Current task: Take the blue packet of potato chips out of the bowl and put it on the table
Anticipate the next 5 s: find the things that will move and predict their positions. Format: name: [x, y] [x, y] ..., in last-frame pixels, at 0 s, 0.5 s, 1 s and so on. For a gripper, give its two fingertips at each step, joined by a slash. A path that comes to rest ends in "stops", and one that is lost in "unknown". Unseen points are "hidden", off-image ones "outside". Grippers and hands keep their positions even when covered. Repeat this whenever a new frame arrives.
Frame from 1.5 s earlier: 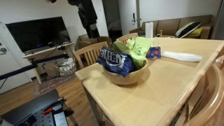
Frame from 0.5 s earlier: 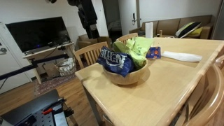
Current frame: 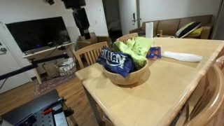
blue potato chip bag: [117, 62] [117, 63] [117, 63] [117, 63] [117, 64] [116, 64] [116, 59] [115, 50] [108, 35] [100, 33] [97, 39]
light green chip bag: [135, 53] [135, 53] [135, 53] [135, 53] [135, 53] [135, 53] [135, 53] [137, 53] [137, 53] [135, 56] [133, 58]
gripper: [88, 39]/[84, 36] [97, 40]/[98, 34] [102, 47]/[105, 42] [106, 52]/[109, 48] [109, 57]/[114, 51] [107, 59]/[112, 54] [108, 56]/[110, 54] [108, 41]/[108, 40] [101, 20]/[101, 20] [92, 20]/[92, 20] [90, 28]/[90, 28]

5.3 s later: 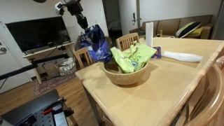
blue potato chip bag: [96, 44] [92, 46] [90, 46] [91, 48] [95, 50] [98, 51] [97, 54] [97, 58] [97, 61] stops
gripper: [89, 34]/[89, 34] [85, 37]/[85, 37] [82, 37]/[82, 37] [86, 40]/[86, 40] [92, 43]/[92, 43] [94, 44]/[94, 44] [94, 45]/[94, 45] [93, 51]/[93, 51] [93, 53]/[93, 53] [94, 53]/[94, 53] [95, 53]/[95, 53]

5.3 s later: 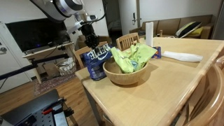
blue potato chip bag: [98, 62] [97, 61] [97, 61] [97, 61] [98, 62] [93, 62] [87, 57] [86, 58] [88, 60] [91, 62] [94, 64]
gripper: [98, 52]/[96, 53] [100, 50]/[93, 52] [99, 47]/[91, 51] [99, 48]/[91, 51] [97, 50]/[94, 51] [90, 53]/[90, 53] [84, 46]/[84, 46] [82, 46]/[82, 46] [82, 51]/[82, 51] [86, 53]/[86, 53] [94, 53]/[94, 53]

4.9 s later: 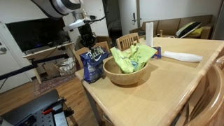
blue potato chip bag: [93, 64] [95, 64] [94, 64] [93, 64] [94, 64] [95, 64] [93, 64] [90, 59] [85, 59] [81, 62] [79, 64]
gripper: [93, 53]/[93, 53] [95, 54]/[94, 54] [98, 53]/[92, 54] [100, 49]/[89, 52] [98, 51]/[91, 52] [94, 54]/[93, 54] [91, 53]/[91, 53] [85, 48]/[85, 48] [79, 47]/[79, 47] [76, 52]/[76, 52] [75, 53]/[74, 53]

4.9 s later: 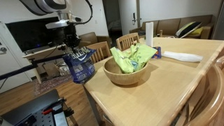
blue potato chip bag: [80, 64] [78, 63] [77, 63] [77, 66] [86, 66] [90, 66] [94, 67] stops
gripper: [75, 53]/[75, 53] [74, 52]/[73, 52] [72, 52]/[72, 52] [74, 56]/[74, 56] [87, 54]/[87, 54] [93, 56]/[93, 56] [99, 57]/[99, 57] [104, 56]/[99, 59] [105, 53]/[95, 59] [97, 43]/[87, 48] [99, 34]/[89, 38]

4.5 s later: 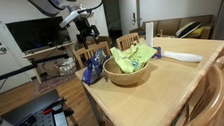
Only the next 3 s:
gripper: [98, 44]/[88, 49] [98, 35]/[88, 38] [108, 30]/[98, 34] [114, 29]/[105, 34] [114, 30]/[105, 34] [119, 20]/[109, 28] [122, 18]/[112, 28]

